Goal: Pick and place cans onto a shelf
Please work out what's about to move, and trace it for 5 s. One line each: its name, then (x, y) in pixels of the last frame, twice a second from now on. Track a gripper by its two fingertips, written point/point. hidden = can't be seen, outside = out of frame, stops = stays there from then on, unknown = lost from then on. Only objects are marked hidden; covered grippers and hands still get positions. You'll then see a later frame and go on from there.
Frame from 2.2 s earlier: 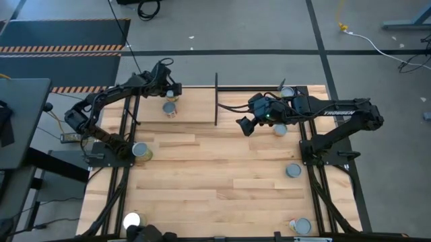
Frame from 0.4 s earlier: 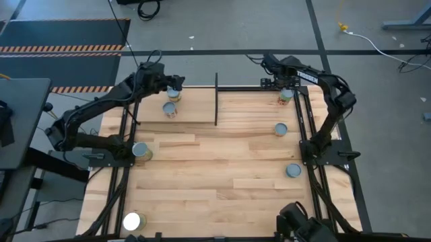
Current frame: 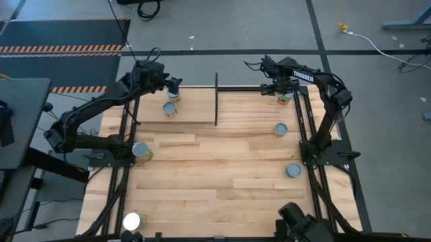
green and red label can: (286, 96) (284, 95) (279, 97) (238, 92) (189, 93) (189, 91) (193, 96) hidden hidden (193, 98) (193, 98)
robot's left gripper: (170, 75)/(183, 80) (168, 70)/(181, 75) (162, 69)/(175, 72) (156, 77)/(169, 82) (159, 94)/(168, 104) (149, 104)/(155, 115) (147, 101)/(155, 110) (147, 99)/(156, 107) (153, 100)/(158, 109) (156, 103)/(156, 117) (158, 129)/(149, 145)
robot's right gripper: (274, 96)/(283, 95) (280, 94)/(280, 93) (275, 96)/(275, 96) (243, 105)/(243, 105) (197, 97)/(197, 97) (193, 93)/(193, 93) (193, 99)/(193, 98) (196, 100)/(196, 98) (190, 100)/(191, 96) (193, 90)/(195, 85) (216, 145)/(218, 140)

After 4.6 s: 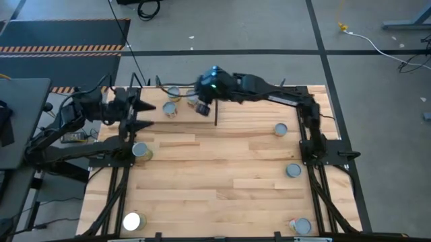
white, red and yellow label can: (300, 226) (300, 226) (300, 226) hidden hidden hidden (224, 182) (191, 118) (181, 92) (188, 104) (191, 111)
robot's left gripper: (157, 108)/(154, 123) (160, 131)/(152, 146) (180, 144)/(176, 161) (183, 147)/(181, 163) (183, 141)/(183, 158) (181, 131)/(184, 148) (159, 113)/(164, 130) (143, 107)/(150, 122) (150, 97)/(161, 111) (153, 86)/(165, 98) (159, 87)/(171, 99)
robot's right gripper: (195, 94)/(197, 89) (224, 155)/(227, 150) (266, 215)/(272, 205) (301, 239)/(307, 229) (298, 234)/(303, 228) (290, 211)/(290, 211) (234, 185)/(234, 185) (201, 124)/(201, 123) (191, 97)/(192, 97) (194, 108)/(194, 108) (200, 117)/(200, 116)

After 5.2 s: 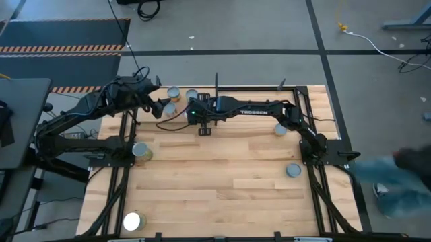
robot's left gripper: (159, 87)/(171, 99) (160, 88)/(171, 100) (160, 88)/(171, 99) (164, 85)/(174, 97) (164, 91)/(172, 104) (186, 85)/(189, 97) (191, 93)/(193, 106) (191, 95)/(193, 108) (191, 86)/(196, 94) (197, 93)/(197, 93) (193, 90)/(193, 90)
robot's right gripper: (198, 116)/(198, 115) (195, 113)/(196, 109) (194, 118)/(196, 114) (190, 114)/(193, 110) (199, 100)/(202, 96) (232, 74)/(236, 70) (234, 79)/(238, 76) (233, 86)/(237, 83) stops

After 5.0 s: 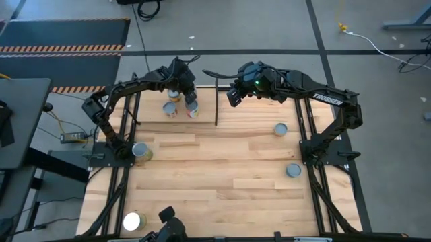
robot's left gripper: (193, 90)/(193, 90) (190, 89)/(190, 89) (192, 102)/(192, 102) (186, 107)/(186, 107) (185, 96)/(185, 96) (187, 92)/(187, 92) (188, 92)/(188, 92) (189, 86)/(190, 87) (179, 95)/(180, 97) (184, 102)/(185, 104) (186, 103)/(187, 105)
robot's right gripper: (230, 85)/(235, 82) (230, 84)/(235, 81) (229, 88)/(233, 85) (228, 92)/(232, 88) (228, 95)/(232, 91) (215, 105)/(219, 102) (213, 100)/(217, 98) (212, 103)/(215, 99) (212, 99)/(216, 96) (210, 106)/(213, 103) (209, 110)/(212, 106)

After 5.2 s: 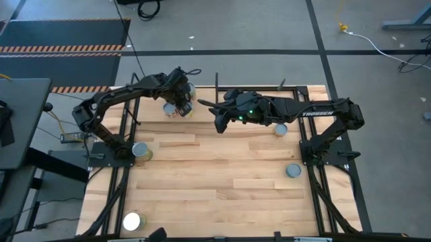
robot's left gripper: (185, 102)/(186, 104) (166, 103)/(168, 105) (167, 107)/(167, 107) (169, 107)/(169, 107) (169, 110)/(169, 110) (171, 108)/(171, 108) (170, 109)/(170, 109) (172, 102)/(172, 102) (178, 108)/(178, 108) (180, 109)/(180, 109) (176, 106)/(176, 107)
robot's right gripper: (209, 109)/(212, 106) (209, 111)/(212, 107) (209, 109)/(212, 106) (209, 109)/(212, 105) (209, 109)/(212, 105) (209, 110)/(212, 107) (209, 112)/(212, 108) (208, 113)/(211, 109) (209, 112)/(212, 108) (209, 114)/(212, 110) (242, 118)/(248, 112)

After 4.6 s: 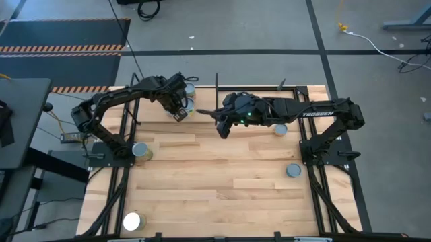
robot's left gripper: (178, 110)/(178, 110) (176, 103)/(176, 103) (174, 112)/(174, 113) (169, 111)/(169, 112) (158, 102)/(158, 103) (155, 98)/(155, 98) (156, 106)/(156, 107) (156, 114)/(156, 115) stops
robot's right gripper: (211, 116)/(214, 112) (251, 115)/(259, 108) (267, 128)/(283, 129) (272, 136)/(279, 133) (275, 131)/(275, 131) (250, 84)/(250, 84) (202, 88)/(203, 88) (200, 117)/(200, 117) (204, 122)/(204, 121) (205, 118)/(206, 114) (206, 120)/(207, 116)

